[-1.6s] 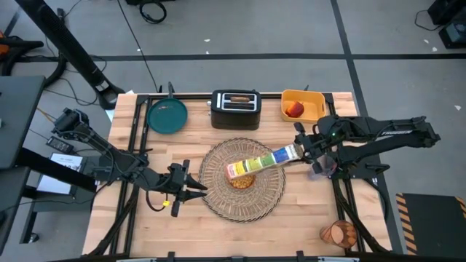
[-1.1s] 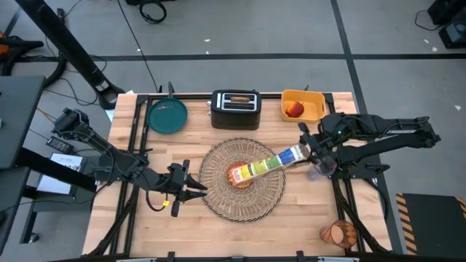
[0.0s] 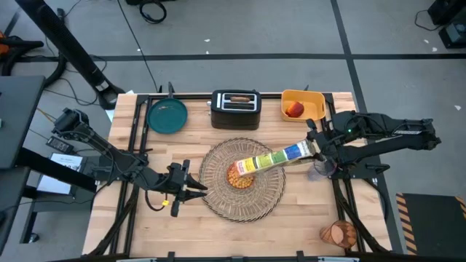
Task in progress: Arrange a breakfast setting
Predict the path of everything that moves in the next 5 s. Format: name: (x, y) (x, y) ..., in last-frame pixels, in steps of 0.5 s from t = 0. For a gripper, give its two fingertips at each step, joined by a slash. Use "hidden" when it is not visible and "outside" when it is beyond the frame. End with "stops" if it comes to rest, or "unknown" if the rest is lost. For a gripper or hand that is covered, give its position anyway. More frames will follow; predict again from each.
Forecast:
colorful cereal box: (275, 159) (270, 162) (265, 165) (269, 163) (277, 160) (282, 158) (288, 150) (300, 135) (292, 129) (273, 132) (267, 134)
robot's left gripper: (208, 189)/(207, 194) (208, 189)/(207, 194) (208, 189)/(207, 194) (208, 189)/(207, 194) (206, 185)/(205, 191) (205, 183)/(204, 190) (205, 183)/(203, 189) (216, 167)/(216, 173) (238, 149)/(239, 161) (258, 142)/(261, 161) (261, 135)/(262, 155)
robot's right gripper: (298, 160)/(294, 151) (299, 159)/(295, 150) (289, 163)/(285, 154) (292, 162)/(288, 153) (300, 161)/(296, 152) (307, 159)/(303, 149) (311, 152)/(307, 142) (329, 143)/(326, 132) (314, 143)/(312, 132) (299, 146)/(297, 135) (294, 146)/(292, 135)

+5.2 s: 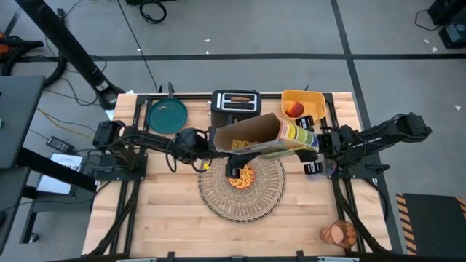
colorful cereal box: (265, 137) (256, 139) (248, 142) (239, 144) (233, 183) (206, 201) (171, 203) (150, 212) (142, 221) (145, 223) (149, 222)
robot's left gripper: (260, 134)/(260, 154) (258, 140)/(258, 144) (256, 137)/(256, 140) (234, 142)/(234, 146) (227, 175)/(226, 178) (205, 194)/(203, 197) (168, 194)/(166, 197) (144, 207)/(141, 208) (140, 214)/(137, 215) (147, 217)/(143, 218) (151, 215)/(142, 218)
robot's right gripper: (295, 148)/(293, 137) (292, 144)/(290, 133) (280, 155)/(277, 135) (274, 173)/(270, 152) (275, 176)/(273, 155) (275, 172)/(275, 151) (253, 167)/(257, 147) (235, 187)/(239, 167) (229, 195)/(233, 172) stops

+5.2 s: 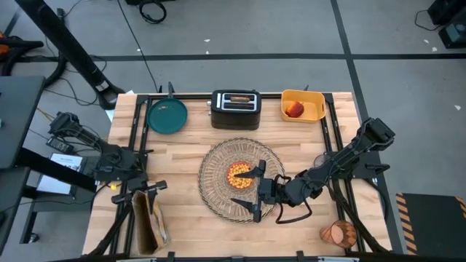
teal plate: (167, 116) (167, 116) (167, 116) (167, 116) (167, 116) (169, 119) (178, 133) (186, 147) (194, 163) (197, 180) (203, 191)
robot's left gripper: (152, 214)/(141, 218) (150, 209)/(137, 214) (166, 180)/(155, 191) (202, 135)/(205, 144) (187, 124)/(194, 130) (179, 125)/(184, 129) (182, 128)/(182, 128) (190, 145)/(190, 145) (190, 185)/(190, 186) (182, 205)/(181, 206) (188, 211)/(188, 211)
robot's right gripper: (230, 198)/(233, 176) (232, 205)/(233, 182) (232, 205)/(233, 182) (237, 200)/(240, 180) (235, 188)/(239, 168) (235, 188)/(239, 168) (235, 185)/(239, 166) (244, 187)/(247, 166) (251, 189)/(253, 169) stops

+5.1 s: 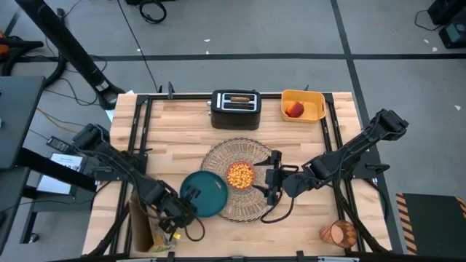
red bowl of cereal: (240, 175) (240, 175) (240, 175) (240, 175) (241, 175) (243, 172) (247, 166) (250, 160) stops
robot's left gripper: (190, 212)/(189, 213) (196, 213)/(194, 215) (201, 207)/(197, 212) (203, 199)/(200, 204) (203, 199)/(200, 204) (203, 199)/(200, 204) (202, 200)/(200, 205) (202, 201)/(199, 207) (204, 202)/(202, 207) (206, 205)/(202, 214) (197, 172)/(199, 179)
robot's right gripper: (251, 185)/(253, 165) (248, 196)/(247, 178) (253, 197)/(249, 182) (252, 193)/(248, 187) (250, 187)/(248, 185) (249, 187)/(249, 186) (253, 176)/(252, 176) (253, 174)/(253, 173) (252, 175)/(251, 173) (252, 179)/(251, 172) (251, 180)/(250, 172)

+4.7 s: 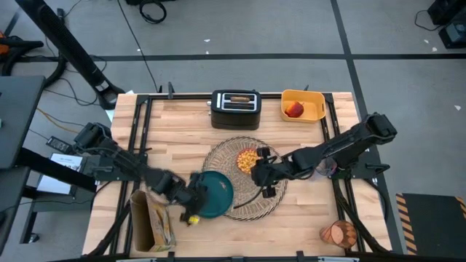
teal plate: (210, 194) (210, 194) (208, 198) (218, 195) (220, 190) (222, 190) (223, 191) stops
robot's left gripper: (206, 195)/(204, 204) (193, 171)/(195, 178) (194, 179)/(196, 184) (204, 178)/(204, 179) (204, 175)/(204, 175) (207, 174)/(208, 175) (209, 175)/(210, 176) (208, 175)/(211, 179) (220, 161)/(220, 168) (228, 148)/(227, 157) (235, 154)/(233, 163)
robot's right gripper: (252, 177)/(251, 170) (251, 181)/(251, 173) (251, 181)/(251, 173) (248, 182)/(248, 174) (247, 180)/(247, 172) (247, 180)/(247, 172) (247, 180)/(247, 173) (248, 179)/(247, 171) (256, 161)/(256, 153) (268, 136)/(270, 128) (298, 147)/(300, 140)

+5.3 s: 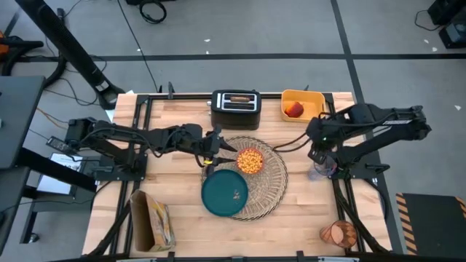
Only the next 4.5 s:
clear plastic cup: (322, 167) (322, 167) (322, 167) (322, 167) (321, 167) (321, 168) (318, 168) (311, 168) (306, 165) (303, 164)
robot's right gripper: (311, 150)/(314, 144) (319, 167)/(325, 164) (331, 181)/(339, 179) (328, 173)/(336, 171) (331, 171)/(338, 170) (333, 172)/(340, 171) (331, 166)/(335, 166) (333, 166)/(333, 166) (329, 165)/(329, 165) (327, 165)/(327, 165)

